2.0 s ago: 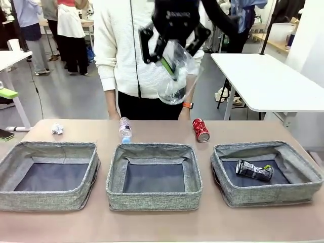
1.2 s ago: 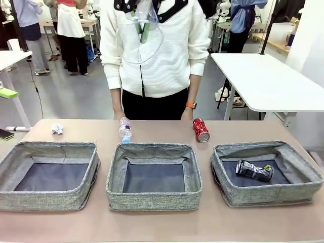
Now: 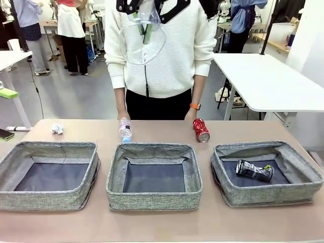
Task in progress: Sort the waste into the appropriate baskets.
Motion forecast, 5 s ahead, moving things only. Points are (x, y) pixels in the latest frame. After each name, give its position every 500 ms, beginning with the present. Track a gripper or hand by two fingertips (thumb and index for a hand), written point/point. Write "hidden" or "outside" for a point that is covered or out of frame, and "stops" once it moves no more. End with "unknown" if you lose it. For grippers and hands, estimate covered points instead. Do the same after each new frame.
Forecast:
clear plastic cup: (143, 34) (143, 34) (143, 34) (143, 34) (143, 39) (144, 78) (148, 156) (152, 156) (155, 158) (151, 165) (149, 171)
hand on the right: (184, 123)/(188, 130) (177, 119)/(182, 125) (167, 115)/(174, 126) (157, 111)/(165, 127) (153, 109)/(161, 128) (152, 110)/(161, 129) (152, 110)/(161, 129) (152, 110)/(161, 128) (152, 109)/(161, 128) (153, 108)/(162, 125) (157, 104)/(164, 119)
robot's right gripper: (144, 43)/(141, 42) (144, 43)/(141, 42) (144, 43)/(141, 42) (144, 43)/(141, 42) (144, 43)/(141, 42) (140, 92)/(138, 92) (150, 157)/(148, 157) (156, 155)/(155, 155) (166, 155)/(147, 147) (172, 153)/(148, 141) (171, 153)/(145, 139)

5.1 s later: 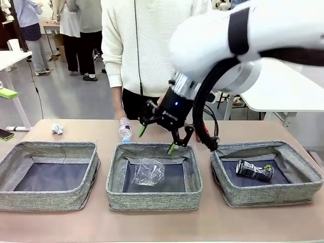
hand on the left: (127, 122)/(124, 130) (116, 123)/(112, 130) (115, 123)/(111, 131) (119, 123)/(115, 130) (125, 122)/(122, 130) (134, 120)/(130, 128) (137, 112)/(129, 121) (140, 103)/(129, 113) stops
hand on the right: (158, 103)/(165, 118) (174, 118)/(178, 127) (175, 122)/(179, 130) (176, 122)/(180, 130) (181, 122)/(185, 130) (187, 122)/(191, 130) (188, 122)/(193, 130) (189, 122)/(194, 129) (193, 121)/(194, 128) (191, 121)/(193, 128) (187, 121)/(192, 129)
robot's left gripper: (11, 97)/(9, 135) (11, 97)/(8, 135) (11, 97)/(8, 135) (11, 97)/(8, 135) (11, 97)/(8, 135) (11, 97)/(8, 135) (11, 97)/(8, 135) (11, 97)/(8, 135) (15, 98)/(10, 135) (102, 109)/(74, 123) (110, 122)/(82, 127)
robot's right gripper: (168, 151)/(142, 135) (191, 119)/(181, 85) (248, 114)/(257, 75) (266, 129)/(270, 92) (262, 126)/(266, 89) stops

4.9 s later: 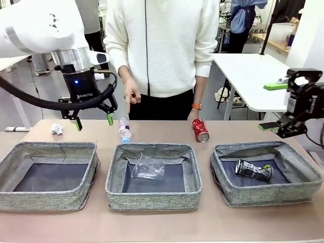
plastic bottle with blue cap: (125, 130) (125, 130) (125, 130) (125, 130) (125, 130) (126, 130) (128, 129) (116, 124) (88, 113) (67, 133) (85, 127)
hand on the left: (139, 102)/(128, 113) (140, 101)/(129, 113) (141, 101)/(130, 113) (142, 102)/(130, 113) (142, 102)/(131, 113) (142, 102)/(131, 113) (141, 102)/(131, 113) (139, 107)/(131, 116) (136, 119)/(132, 123) (117, 120)/(113, 128) (116, 121)/(112, 129)
hand on the right: (187, 121)/(192, 129) (187, 121)/(192, 129) (186, 121)/(192, 129) (186, 121)/(192, 129) (186, 121)/(192, 129) (186, 121)/(192, 129) (186, 121)/(192, 129) (185, 122)/(190, 129) (181, 122)/(185, 130) (171, 120)/(175, 128) (170, 121)/(174, 129)
robot's left gripper: (110, 124)/(81, 128) (123, 116)/(99, 123) (131, 120)/(111, 125) (134, 122)/(116, 127) (133, 125)/(117, 130) (132, 128)/(120, 131) (129, 128)/(124, 129) (124, 129)/(120, 130) (90, 112)/(83, 113) (74, 128)/(67, 129) (94, 121)/(87, 122)

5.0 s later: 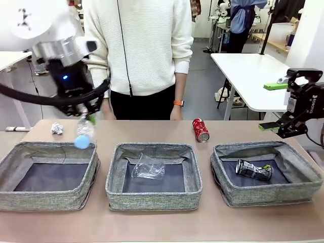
plastic bottle with blue cap: (85, 127) (136, 96) (141, 73) (147, 49) (149, 40) (150, 41) (150, 41) (150, 41) (150, 41) (157, 66) (169, 106)
hand on the left: (116, 121)/(112, 129) (118, 122)/(115, 130) (124, 122)/(120, 129) (129, 122)/(125, 129) (132, 121)/(127, 127) (132, 119)/(127, 124) (139, 109)/(139, 117) (152, 114)/(144, 126) (158, 117)/(147, 131) stops
hand on the right: (170, 121)/(174, 129) (174, 121)/(178, 129) (178, 122)/(182, 130) (182, 122)/(186, 130) stops
robot's left gripper: (94, 121)/(87, 122) (145, 90)/(136, 90) (160, 61)/(150, 60) (157, 39)/(148, 39) (159, 41)/(150, 42) (159, 41)/(150, 42) (159, 41)/(150, 42) (159, 41)/(150, 42) (159, 41)/(150, 42) (159, 41)/(150, 42) (175, 98)/(166, 98)

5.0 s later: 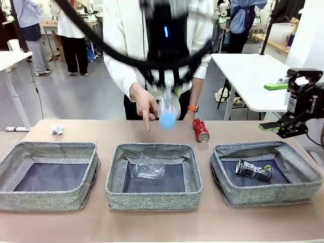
plastic bottle with blue cap: (169, 106) (172, 154) (172, 150) (172, 163) (172, 176) stops
hand on the left: (158, 117)/(148, 131) (158, 117)/(148, 131) (157, 116)/(147, 130) (152, 113)/(146, 122) (147, 110)/(144, 114) (129, 117)/(125, 124) (114, 121)/(111, 129) (119, 121)/(115, 129) (122, 121)/(118, 129) (130, 121)/(126, 129) (128, 120)/(123, 126)
hand on the right: (183, 123)/(187, 130) (183, 123)/(187, 130) (183, 123)/(187, 130) (182, 123)/(186, 130) (181, 123)/(185, 130) (174, 122)/(178, 130) (171, 122)/(175, 130) (172, 123)/(176, 130) (177, 123)/(181, 130) (184, 123)/(188, 130) (183, 123)/(187, 131)
robot's left gripper: (175, 98)/(166, 98) (177, 145)/(170, 146) (183, 139)/(161, 142) (182, 140)/(161, 142) (189, 137)/(160, 141) (196, 124)/(167, 132) (119, 82)/(103, 106) (31, 93)/(32, 125) (25, 94)/(26, 126) stops

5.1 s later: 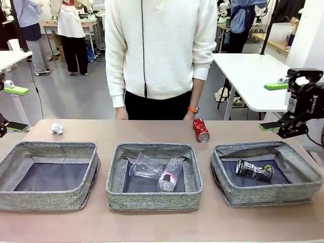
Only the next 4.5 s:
hand on the left: (128, 120)/(123, 126) (99, 108)/(89, 112) (85, 107)/(67, 109) (83, 107)/(63, 109) (83, 107)/(63, 110) (83, 108)/(63, 111) (83, 108)/(64, 111) (83, 109)/(65, 112) stops
robot's left gripper: (25, 94)/(25, 126) (25, 94)/(25, 126) (25, 94)/(25, 126) (32, 95)/(28, 123) (48, 112)/(30, 116) (48, 115)/(30, 120) (57, 121)/(41, 126) (66, 127)/(48, 130) (62, 124)/(44, 124) (66, 128)/(48, 127)

